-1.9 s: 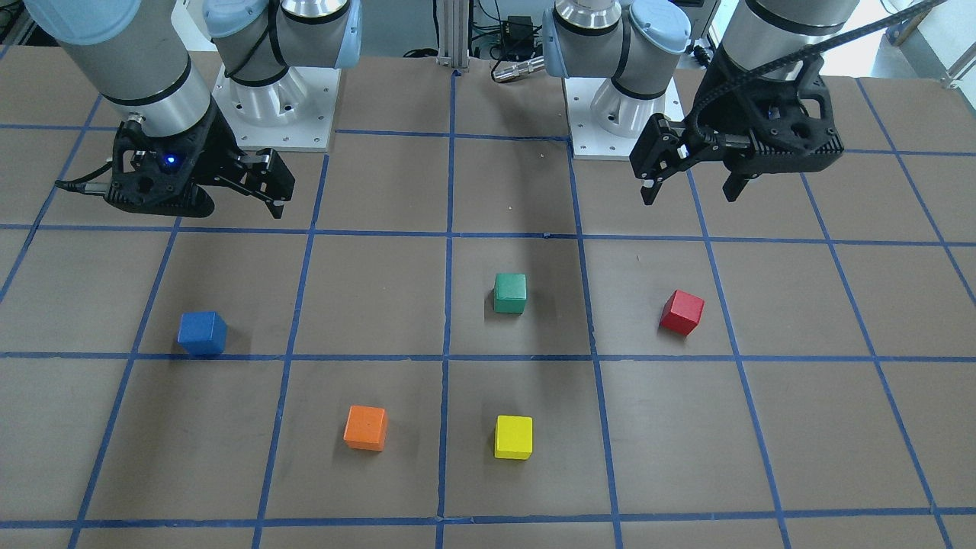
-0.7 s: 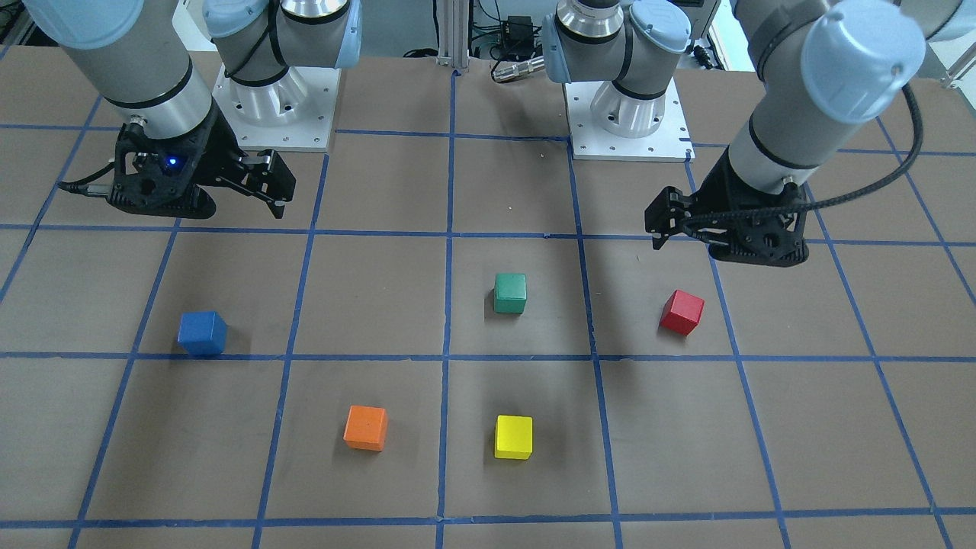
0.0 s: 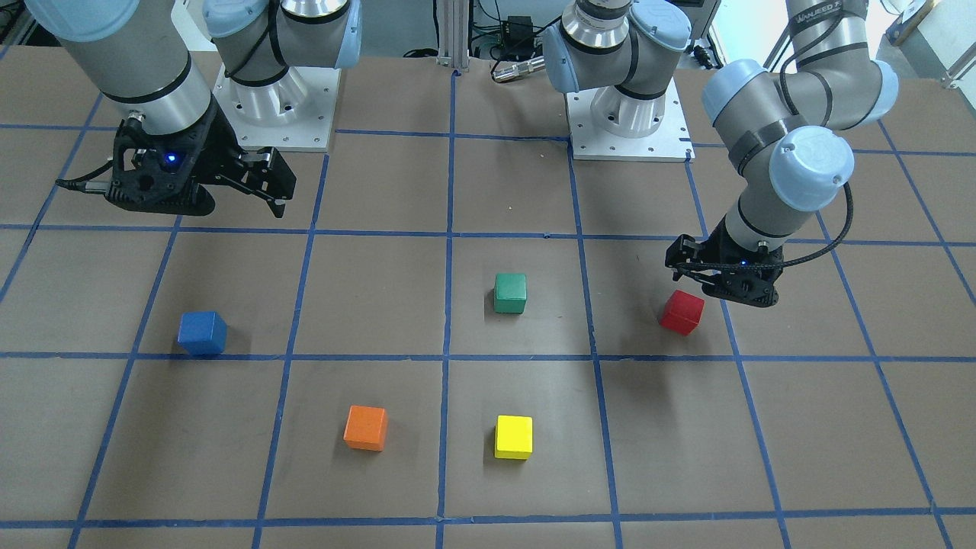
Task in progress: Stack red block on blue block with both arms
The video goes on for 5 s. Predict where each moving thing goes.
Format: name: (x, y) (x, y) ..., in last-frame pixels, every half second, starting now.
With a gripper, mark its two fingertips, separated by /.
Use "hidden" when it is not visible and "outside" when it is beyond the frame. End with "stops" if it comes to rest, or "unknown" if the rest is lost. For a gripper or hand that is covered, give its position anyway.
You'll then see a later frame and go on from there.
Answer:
red block: (682, 313) (682, 313) (682, 313) (650, 317) (589, 324) (529, 332) (489, 337) (473, 339) (457, 342) (448, 343) (448, 343)
robot's left gripper: (732, 288)/(677, 276) (714, 300)/(664, 284) (708, 312)/(660, 296) (703, 314)/(673, 305) (681, 318)/(648, 313) (570, 319)/(535, 321) (486, 334)/(453, 335) (475, 338)/(436, 339) (512, 335)/(453, 334) (668, 292)/(602, 289) (762, 198)/(682, 198)
robot's right gripper: (280, 212)/(208, 208) (281, 210)/(210, 206) (279, 211)/(208, 206) (280, 211)/(209, 206) (280, 211)/(209, 207) (280, 211)/(209, 207) (280, 212)/(209, 207) (280, 212)/(210, 207) (281, 223)/(210, 219) (301, 245)/(230, 243) (393, 286)/(325, 291)

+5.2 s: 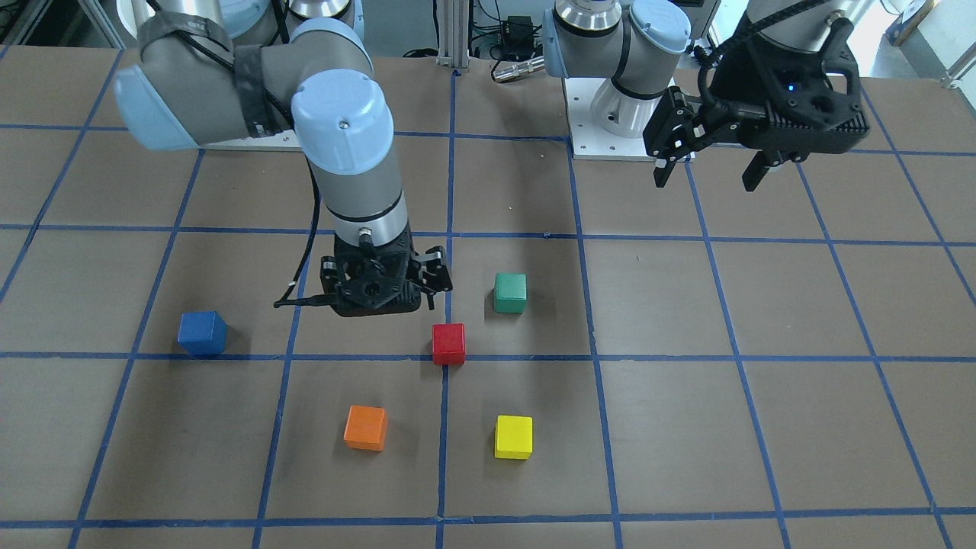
red block: (448, 343) (448, 343) (448, 343) (446, 340) (440, 335) (431, 329) (314, 327) (231, 323) (204, 320) (177, 316) (180, 314)
robot's left gripper: (743, 187)/(662, 184) (715, 193)/(638, 189) (709, 188)/(634, 186) (707, 189)/(633, 187) (707, 189)/(632, 187) stops
robot's right gripper: (427, 302)/(362, 307) (464, 318)/(405, 326) (468, 327)/(413, 335) (470, 335)/(416, 343) (469, 335)/(429, 341) (449, 323)/(415, 327) (354, 320)/(316, 321) (232, 312)/(192, 313) (187, 303)/(149, 306) (194, 309)/(157, 312) (204, 307)/(169, 310)

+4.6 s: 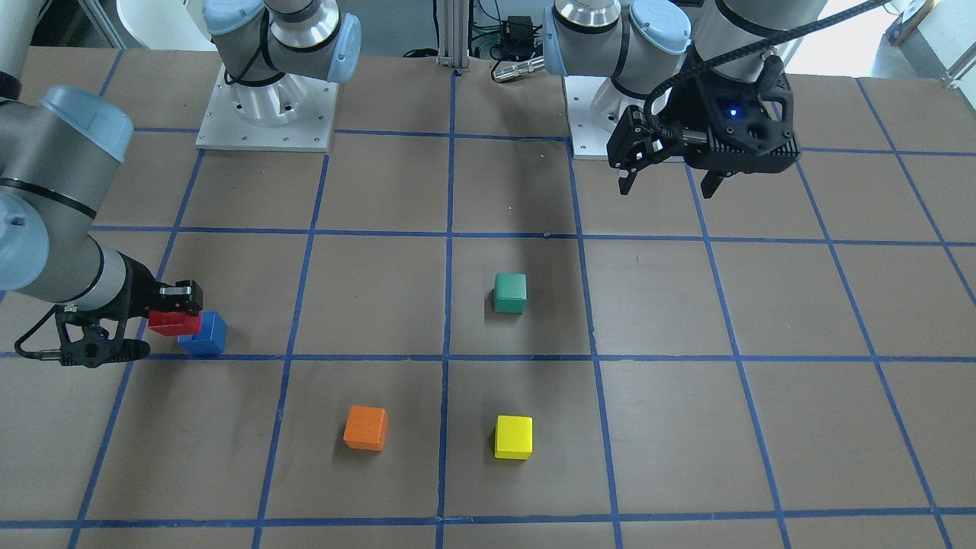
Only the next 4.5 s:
robot's right gripper: (196, 309)/(159, 312) (204, 307)/(169, 310) (207, 308)/(171, 310) (209, 307)/(173, 310) (212, 306)/(163, 310) (199, 294)/(134, 298) (203, 244)/(130, 240) (274, 214)/(199, 208) (292, 211)/(216, 207) (283, 213)/(207, 207)

